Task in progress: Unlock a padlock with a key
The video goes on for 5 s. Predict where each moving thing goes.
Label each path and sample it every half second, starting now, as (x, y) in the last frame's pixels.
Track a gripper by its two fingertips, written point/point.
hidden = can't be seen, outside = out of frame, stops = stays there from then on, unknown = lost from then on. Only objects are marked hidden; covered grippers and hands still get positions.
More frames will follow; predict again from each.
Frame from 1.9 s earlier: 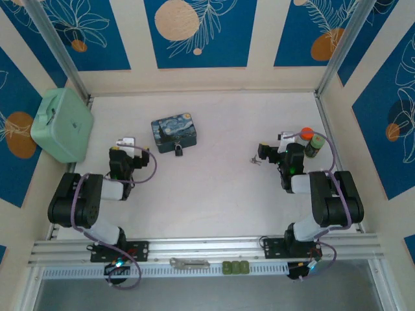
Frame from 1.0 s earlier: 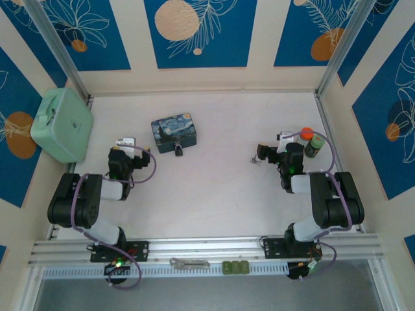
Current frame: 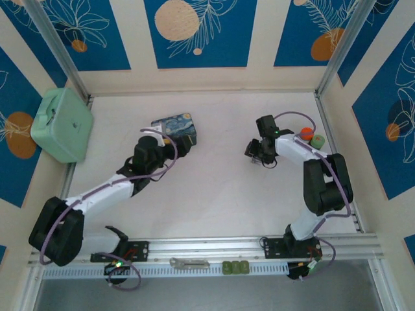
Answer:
silver keys on a ring: (255, 160) hidden (233, 151) hidden hidden hidden (218, 157) (219, 155) (220, 153) (220, 161) (221, 169)
left gripper: (165, 140)/(190, 136) (170, 143)/(193, 138) (184, 146)/(205, 141) (196, 153)/(212, 140) (209, 159)/(219, 139) (209, 158)/(220, 136) (209, 158)/(221, 136) (209, 161)/(222, 140) (209, 163)/(222, 144) (204, 162)/(220, 144) (200, 161)/(218, 143)
right gripper: (248, 156)/(261, 159) (250, 160)/(255, 161) (233, 151)/(235, 150) (223, 152)/(225, 151) (213, 154)/(215, 152) (216, 156)/(217, 154) (218, 157)/(219, 155) (218, 155)/(220, 153) (219, 152)/(220, 150) (220, 160)/(222, 158) (222, 167)/(224, 165)

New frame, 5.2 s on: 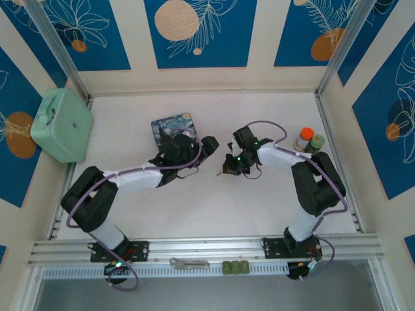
silver keys on a ring: (221, 172) (226, 178) (228, 176) (228, 176) (228, 176) (226, 173) (229, 165) (228, 159) (226, 156) (226, 153) (225, 150)
left gripper: (198, 160)/(217, 143) (196, 158)/(213, 143) (192, 157)/(210, 143) (189, 155)/(208, 141) (187, 153)/(207, 139) (187, 153)/(207, 140) (196, 156)/(213, 145) (208, 161)/(222, 148) (212, 162)/(224, 147) (214, 162)/(225, 148) (218, 159)/(225, 149)
right gripper: (223, 170)/(224, 168) (226, 176)/(230, 175) (224, 171)/(232, 170) (224, 176)/(232, 175) (226, 175)/(229, 174) (224, 172)/(228, 172) (228, 164)/(230, 163) (228, 158)/(230, 156) (226, 155)/(227, 153) (225, 152)/(227, 150) (226, 149)/(228, 146)

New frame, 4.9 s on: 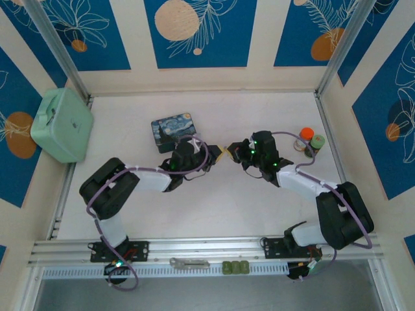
silver keys on a ring: (226, 150) (226, 149) (228, 151) (226, 160) (226, 162) (221, 158) (218, 156) (218, 152) (217, 148) (215, 144) (214, 141)
left gripper: (217, 161)/(225, 150) (223, 150)/(224, 147) (227, 150)/(228, 147) (224, 159)/(224, 156) (223, 158)/(223, 155) (221, 156)/(221, 154) (219, 155)/(222, 150) (216, 152)/(219, 141) (214, 148)/(218, 135) (213, 143)/(217, 133) (211, 138)/(217, 131)
right gripper: (224, 149)/(226, 147) (230, 149)/(233, 144) (229, 149)/(230, 146) (228, 150)/(229, 147) (222, 155)/(223, 153) (223, 156)/(223, 154) (220, 156)/(221, 154) (219, 154)/(221, 151) (220, 151)/(223, 148) (225, 148)/(231, 144) (230, 145)/(239, 140)

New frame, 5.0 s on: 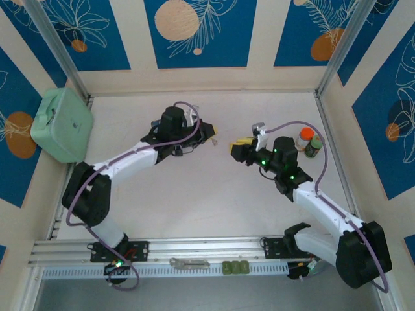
silver keys on a ring: (214, 141) (217, 145) (214, 142) (217, 143) (216, 143) (216, 144) (215, 142) (216, 144) (217, 147) (218, 151) (216, 152)
left gripper: (211, 138)/(217, 131) (214, 137)/(220, 130) (214, 137)/(222, 127) (214, 136)/(222, 128) (214, 135)/(221, 128) (214, 135)/(222, 128) (214, 135)/(222, 128) (203, 139)/(212, 134) (190, 144)/(200, 141) (176, 148)/(188, 148) (176, 149)/(184, 148)
right gripper: (230, 145)/(239, 140) (222, 143)/(222, 139) (217, 144)/(217, 142) (217, 144)/(217, 142) (217, 143)/(218, 141) (217, 143)/(217, 141) (216, 143)/(217, 141) (217, 145)/(217, 144) (217, 149)/(218, 147) (218, 153)/(219, 151) (216, 154)/(217, 152)

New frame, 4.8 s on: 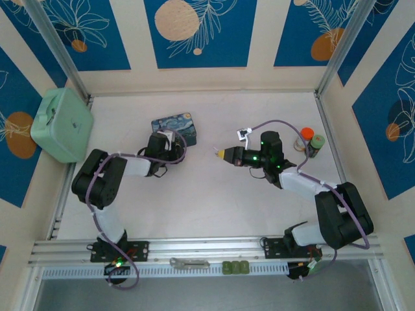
silver keys on a ring: (217, 152) (215, 152) (213, 154) (211, 156) (209, 153) (207, 147) (205, 144) stops
blue Starry Night tin box: (174, 133) (175, 132) (178, 133) (186, 127) (190, 124) (191, 124) (192, 124) stops
left gripper: (174, 148)/(184, 148) (178, 149)/(184, 148) (187, 151)/(191, 152) (194, 143)/(197, 141) (197, 140)/(199, 135) stops
right gripper: (217, 154)/(218, 152) (215, 154)/(216, 152) (214, 155)/(215, 154) (212, 157)/(212, 155) (209, 154)/(210, 152) (207, 148)/(208, 146) (206, 145)/(206, 143) stops

